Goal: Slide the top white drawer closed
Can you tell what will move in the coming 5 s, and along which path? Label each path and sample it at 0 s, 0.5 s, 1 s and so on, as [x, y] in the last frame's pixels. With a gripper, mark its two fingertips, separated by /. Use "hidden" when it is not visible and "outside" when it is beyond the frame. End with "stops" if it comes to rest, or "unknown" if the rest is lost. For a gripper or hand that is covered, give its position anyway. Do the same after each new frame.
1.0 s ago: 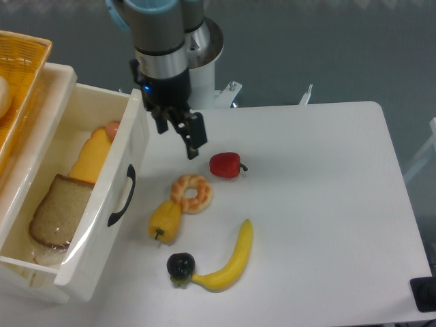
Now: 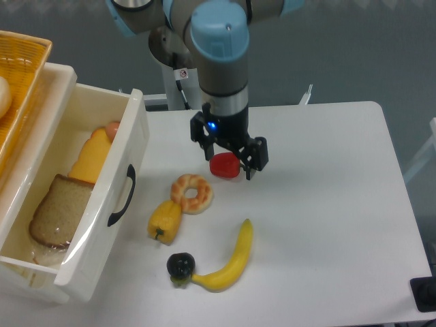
top white drawer: [78, 188] [78, 188] [78, 188] [78, 188] [78, 188] [78, 188] [77, 188] [74, 187] [65, 185] [54, 182] [44, 180]
bread slice: [61, 211] [61, 211] [61, 211] [61, 211] [61, 211] [61, 211] [61, 211] [58, 211] [49, 209] [37, 206] [27, 204]
orange cheese slice: [93, 159] [93, 159] [93, 159] [93, 159] [93, 159] [93, 159] [93, 159] [90, 158] [82, 156] [71, 154] [61, 151]
brown egg: [115, 131] [115, 131] [115, 131] [115, 131] [115, 131] [115, 131] [115, 131] [112, 131] [104, 129] [93, 126] hidden
gripper: [250, 176]/[212, 159] [260, 195]/[218, 190] [251, 207]/[210, 208] [224, 218]/[184, 216] [203, 224]/[164, 219] [191, 227]/[151, 220] [186, 228]/[146, 219] [181, 228]/[141, 218] [172, 227]/[133, 217] [159, 227]/[120, 215] [148, 228]/[110, 214]

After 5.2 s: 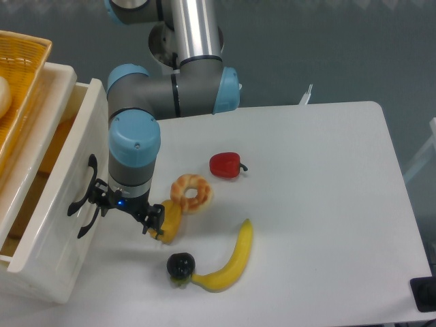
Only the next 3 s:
top white drawer: [41, 179] [34, 177] [31, 176] stops
gripper: [144, 229]/[107, 213] [135, 231]/[98, 212] [132, 230]/[95, 211] [131, 230]/[95, 211] [129, 230]/[93, 211] [142, 235]/[106, 215] [187, 238]/[157, 210]

